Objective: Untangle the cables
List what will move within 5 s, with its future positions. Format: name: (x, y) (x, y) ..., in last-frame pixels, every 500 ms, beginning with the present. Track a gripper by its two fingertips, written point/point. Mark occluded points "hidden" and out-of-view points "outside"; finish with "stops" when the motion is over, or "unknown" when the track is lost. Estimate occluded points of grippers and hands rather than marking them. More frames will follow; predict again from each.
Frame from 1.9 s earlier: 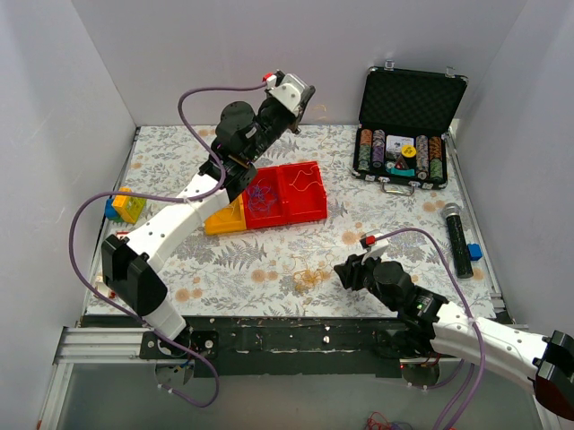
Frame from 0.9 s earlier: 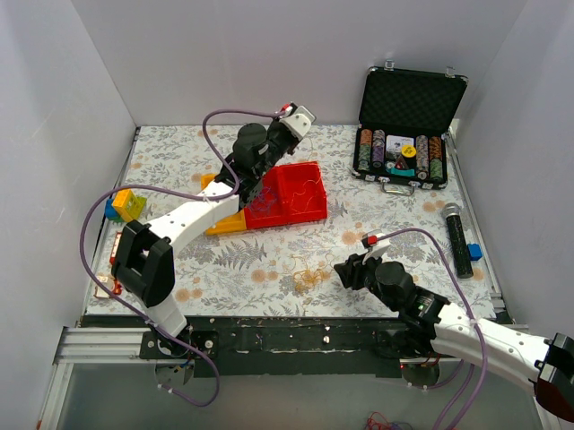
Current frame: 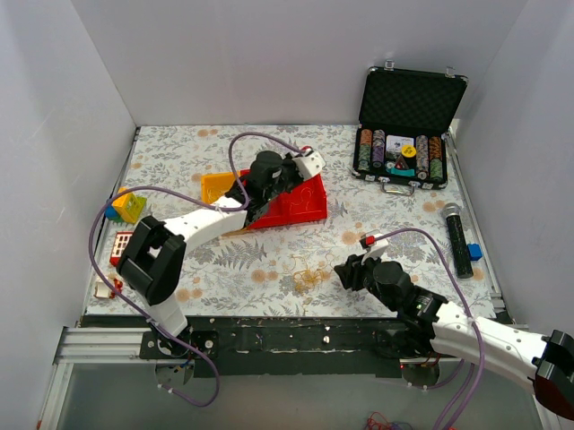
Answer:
thin orange cable: (308, 278) (308, 278) (308, 278) (308, 278) (308, 278) (308, 278) (308, 275) (312, 263) (317, 246) stops
thin orange cable: (309, 279) (309, 279) (309, 279) (309, 279) (309, 279) (309, 279) (311, 276) (318, 261) (329, 234) (329, 235) (327, 246)
robot's left gripper: (303, 165)/(303, 166) (311, 188)/(312, 190) (307, 189)/(311, 194) (305, 165)/(324, 189) (299, 184)/(314, 215) (313, 244)/(319, 274) (330, 248)/(335, 266) (335, 247)/(336, 248) (332, 223)/(332, 224) (328, 228)/(329, 230) (333, 228)/(333, 229)
robot's right gripper: (335, 266)/(345, 262) (336, 265)/(346, 261) (335, 265)/(345, 261) (333, 265)/(343, 261) (334, 263)/(344, 259) (341, 258)/(352, 255) (346, 253)/(357, 250) (347, 253)/(357, 249) (336, 252)/(354, 245) (323, 240)/(341, 230) (321, 230)/(327, 227)

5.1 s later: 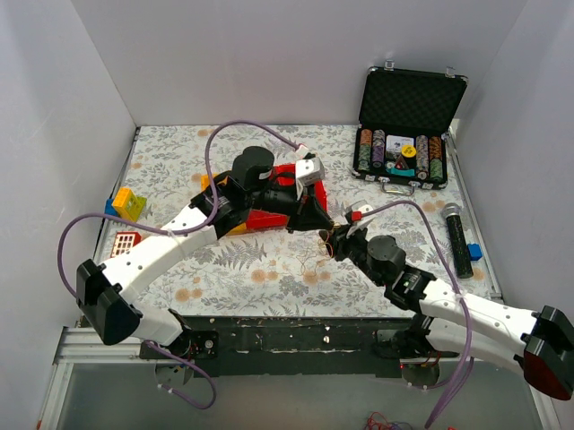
thin orange cable: (318, 249) (319, 199) (311, 190) (306, 190) (303, 192) (304, 196) stops
thin orange cable: (326, 247) (322, 277) (327, 275) (326, 274) (325, 273) stops
robot's left gripper: (334, 226)/(334, 227) (339, 166)/(339, 168) (333, 136)/(334, 138) (320, 153)/(321, 154) (320, 154)/(321, 155) (322, 170)/(323, 171) (317, 172)/(318, 173) (305, 179)/(305, 181) (309, 170)/(318, 186) (292, 116)/(317, 139) (234, 135)/(264, 151)
robot's right gripper: (320, 230)/(326, 227) (320, 250)/(327, 247) (324, 262)/(333, 257) (332, 258)/(339, 255) (333, 259)/(340, 256) (335, 260)/(342, 256) (337, 260)/(344, 257) (337, 261)/(345, 258) (336, 265)/(346, 260) (323, 275)/(345, 264) (330, 269)/(330, 269)

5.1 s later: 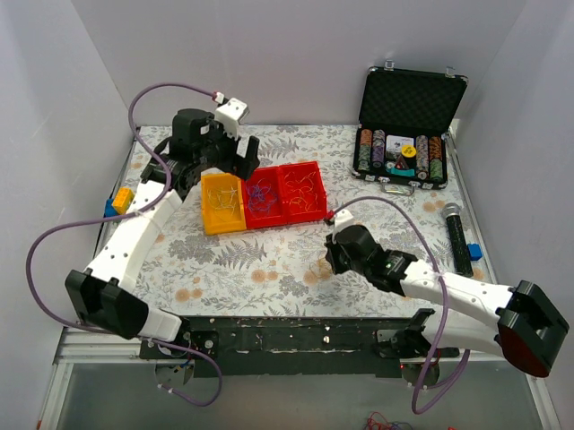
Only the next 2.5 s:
thin orange cable: (321, 268) (322, 267) (323, 266) (320, 260) (311, 223) (303, 189)
robot's left gripper: (230, 146)/(259, 162) (226, 164)/(253, 181) (228, 180)/(253, 198) (227, 186)/(251, 205) stops
robot's right gripper: (327, 256)/(327, 256) (315, 233)/(323, 228) (323, 261)/(331, 257) (323, 259)/(323, 259) (313, 198)/(313, 198) (309, 175)/(312, 174)

